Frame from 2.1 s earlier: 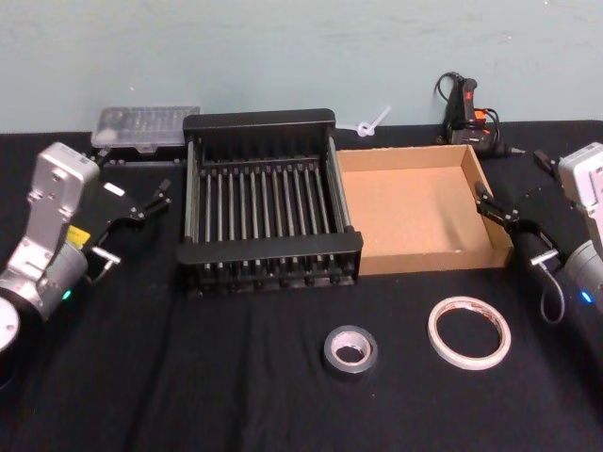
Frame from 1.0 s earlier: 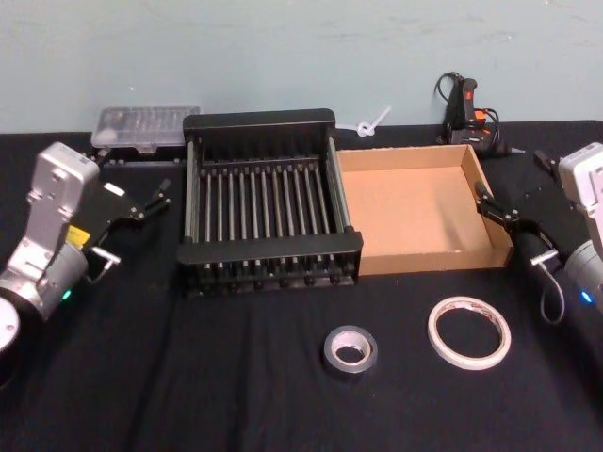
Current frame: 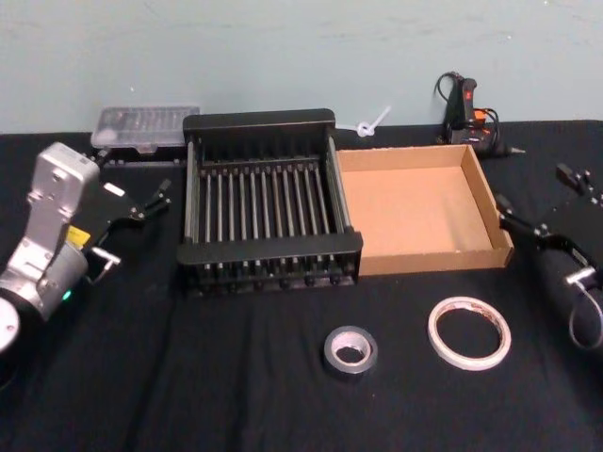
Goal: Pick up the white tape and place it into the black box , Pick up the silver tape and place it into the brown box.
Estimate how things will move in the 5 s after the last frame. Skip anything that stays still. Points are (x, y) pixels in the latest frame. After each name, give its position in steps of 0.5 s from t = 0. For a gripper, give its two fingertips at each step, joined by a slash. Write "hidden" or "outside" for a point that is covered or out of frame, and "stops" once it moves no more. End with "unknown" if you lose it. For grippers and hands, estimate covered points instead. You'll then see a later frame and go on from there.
robot's right gripper: (499, 196)/(556, 169) (501, 244)/(555, 214) (488, 290)/(538, 259) (479, 313)/(527, 284) (473, 321)/(519, 294) (467, 319)/(513, 294) (465, 320)/(510, 296) (465, 320)/(511, 296) (469, 317)/(505, 298) (482, 311)/(495, 304) (488, 310)/(493, 307)

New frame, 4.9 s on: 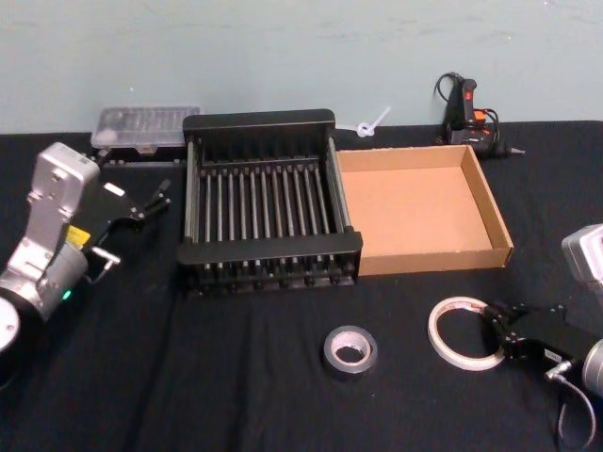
white tape roll: (469, 333) (467, 328) (455, 294) (436, 242) (409, 201) (369, 186) (338, 183) (315, 183) (309, 197) (303, 223) (296, 231)
robot's right gripper: (488, 310)/(493, 307) (487, 309)/(492, 306) (482, 278)/(487, 275) (464, 210)/(469, 207) (431, 174)/(436, 171) (391, 159)/(396, 156) (352, 155)/(357, 152) (329, 157)/(334, 153) (331, 157)/(336, 153) (322, 161)/(343, 146) (311, 169)/(354, 139)

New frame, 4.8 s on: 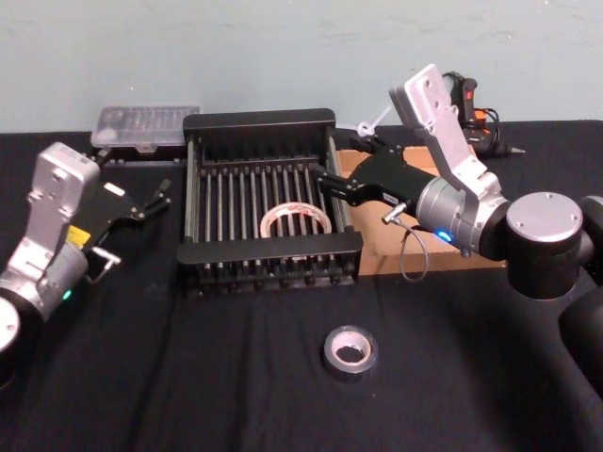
robot's right gripper: (315, 166)/(349, 141) (312, 169)/(356, 138) (337, 173)/(382, 142) (380, 222)/(424, 185) (380, 306)/(419, 263) (364, 343)/(400, 298) (355, 350)/(390, 306) (348, 348)/(383, 306) (342, 343)/(377, 302) stops

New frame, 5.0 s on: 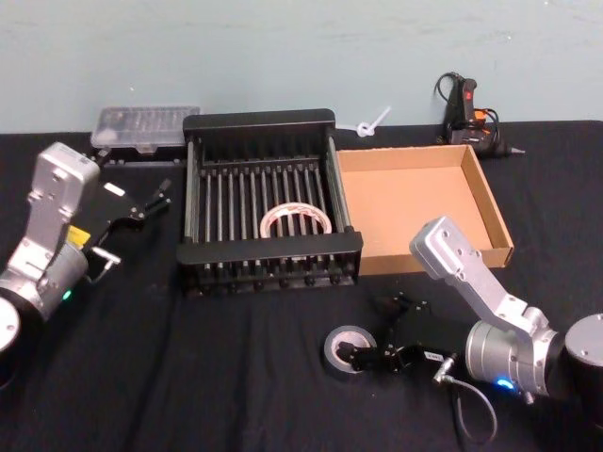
silver tape roll: (351, 353) (351, 353) (353, 350) (357, 346) (378, 309) (412, 250) (433, 214) (435, 218) (436, 221) stops
robot's right gripper: (341, 345)/(376, 305) (343, 341)/(373, 308) (352, 331)/(365, 317) (357, 328)/(363, 321) (375, 299)/(381, 293) (420, 229)/(428, 224) (446, 184)/(454, 181) (448, 181)/(456, 177) (438, 184)/(461, 174) (427, 189)/(472, 170) (449, 159)/(502, 141)

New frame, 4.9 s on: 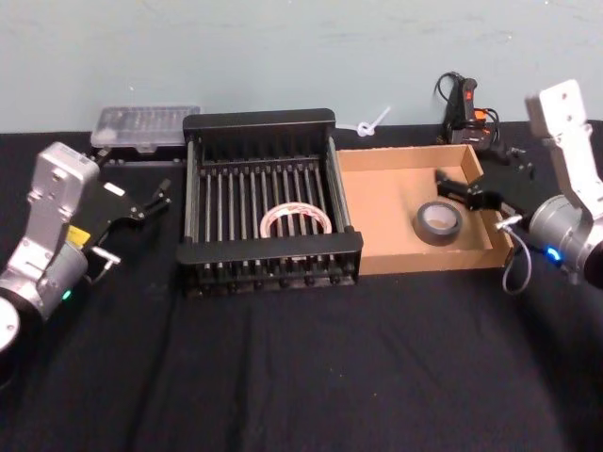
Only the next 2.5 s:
robot's right gripper: (437, 172)/(488, 153) (495, 158)/(557, 143) (509, 182)/(571, 169) stops

